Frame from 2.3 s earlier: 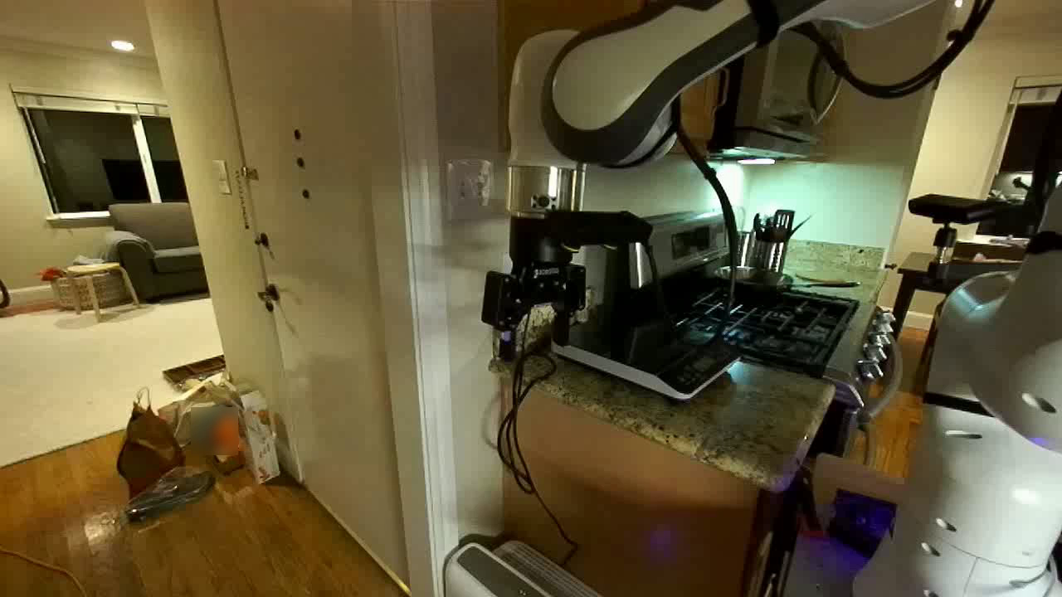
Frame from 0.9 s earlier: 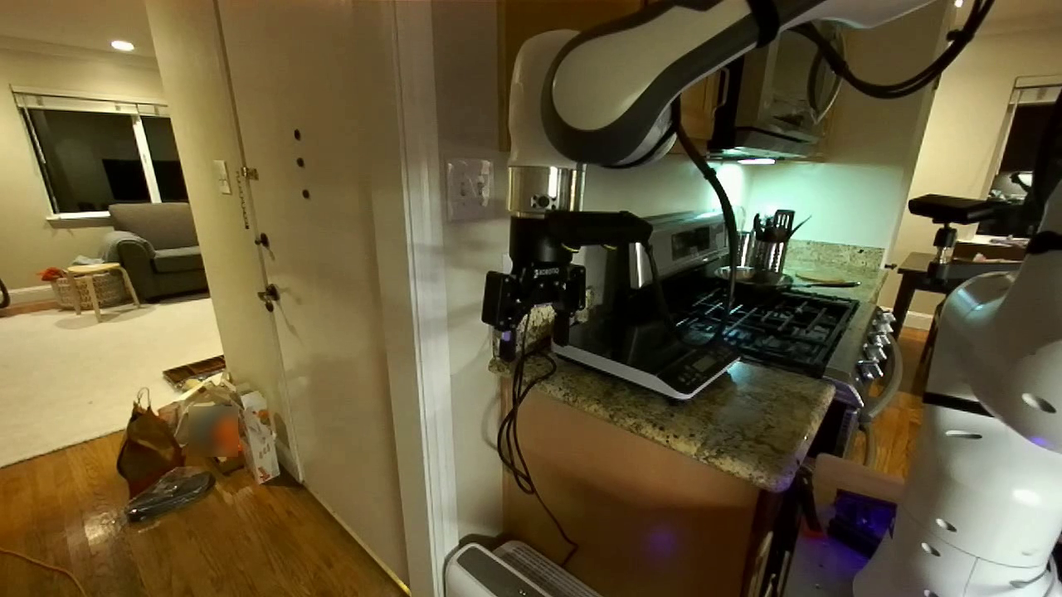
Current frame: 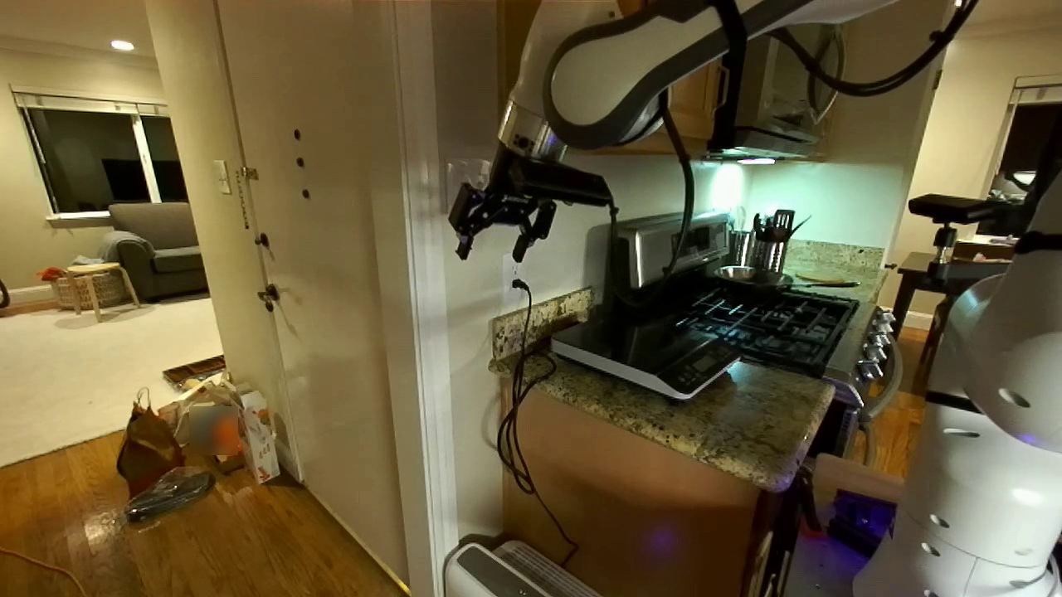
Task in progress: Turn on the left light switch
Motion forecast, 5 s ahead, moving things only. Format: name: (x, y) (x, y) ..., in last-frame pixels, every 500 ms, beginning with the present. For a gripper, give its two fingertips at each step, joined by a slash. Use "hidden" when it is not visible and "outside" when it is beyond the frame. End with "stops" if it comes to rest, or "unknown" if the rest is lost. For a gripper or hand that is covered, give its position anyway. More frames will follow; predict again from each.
gripper: (515, 258)/(465, 256) (508, 252)/(458, 245) (517, 238)/(468, 226) (534, 213)/(490, 197) (534, 212)/(490, 194) (533, 214)/(489, 194) (516, 214)/(476, 190) (496, 209)/(460, 180) (484, 200)/(451, 168) stops

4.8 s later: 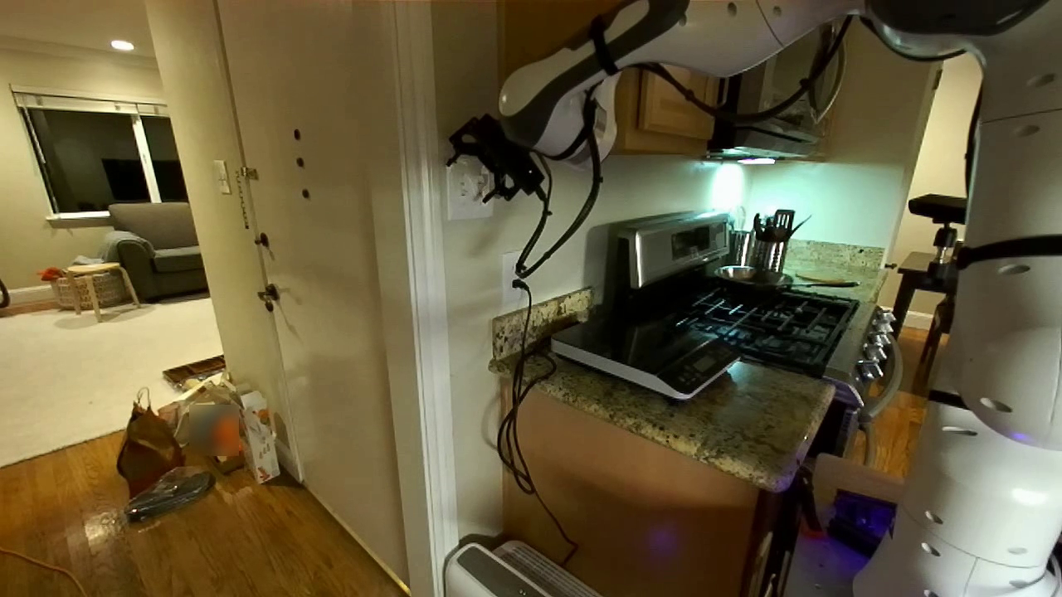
gripper: (485, 198)/(452, 165) (481, 191)/(450, 156) (482, 196)/(451, 162) (479, 200)/(449, 166) (470, 199)/(442, 164) (467, 197)/(440, 162) (466, 187)/(440, 151) (464, 187)/(439, 149) (473, 231)/(438, 196) (497, 280)/(451, 261) (519, 301)/(469, 289)

